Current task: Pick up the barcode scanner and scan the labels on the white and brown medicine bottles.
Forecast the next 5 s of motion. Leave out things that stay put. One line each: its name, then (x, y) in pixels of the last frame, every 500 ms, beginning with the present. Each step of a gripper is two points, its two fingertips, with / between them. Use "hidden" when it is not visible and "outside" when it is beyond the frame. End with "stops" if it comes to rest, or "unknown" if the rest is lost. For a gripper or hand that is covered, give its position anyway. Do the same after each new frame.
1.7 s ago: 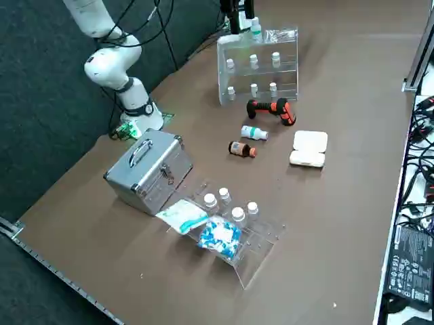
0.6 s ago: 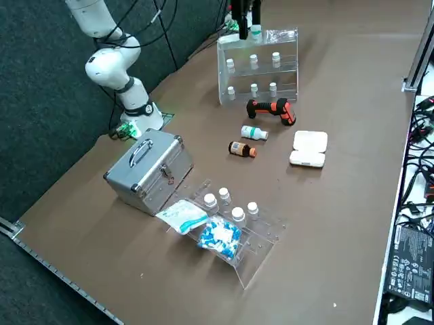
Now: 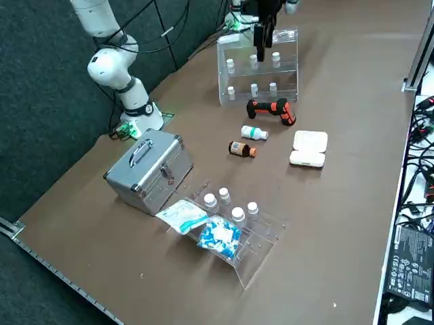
black and orange barcode scanner: (273, 110) (273, 110) (273, 110) (273, 110) (273, 110) (273, 110) (273, 110) (273, 110) (273, 108) (272, 102) (268, 96)
black two-finger gripper: (260, 61)/(269, 47) (262, 74)/(270, 60) (264, 87)/(272, 73) (266, 100)/(273, 86) (265, 106)/(273, 92) (264, 112)/(272, 98) (263, 114)/(270, 103) (263, 116)/(268, 107) (263, 116)/(267, 107) (261, 109)/(266, 101) (258, 103)/(262, 95)

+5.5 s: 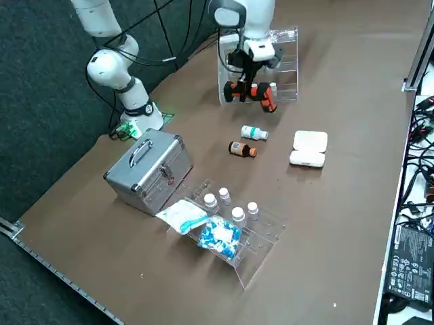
black and orange barcode scanner: (252, 94) (240, 107) (235, 111) (233, 112) (229, 113) (221, 118) (216, 122) (216, 126) (217, 127) (221, 125) (232, 114)
black two-finger gripper: (242, 102)/(247, 93) (231, 115)/(236, 106) (226, 119)/(231, 111) (224, 119)/(229, 111) (220, 121)/(225, 113) (211, 125)/(217, 117) (205, 130)/(211, 122) (206, 133)/(212, 125) (207, 135)/(212, 127) (211, 132)/(216, 124) (221, 121)/(226, 113)

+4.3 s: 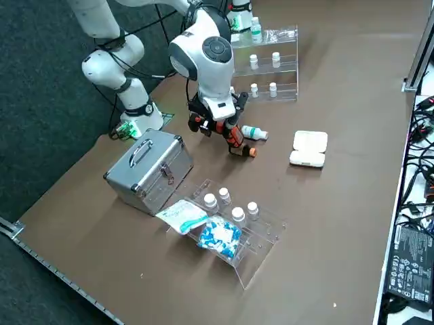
black and orange barcode scanner: (218, 129) (229, 118) (239, 107) (251, 107) (262, 107) (273, 106) stops
black two-finger gripper: (207, 136)/(213, 128) (218, 125)/(223, 116) (228, 113)/(233, 105) (240, 113)/(245, 104) (251, 112)/(256, 104) (263, 112)/(268, 104) (265, 113)/(271, 103) (266, 114)/(274, 102) (269, 93)/(278, 80) (266, 69)/(277, 53) (258, 47)/(271, 30)

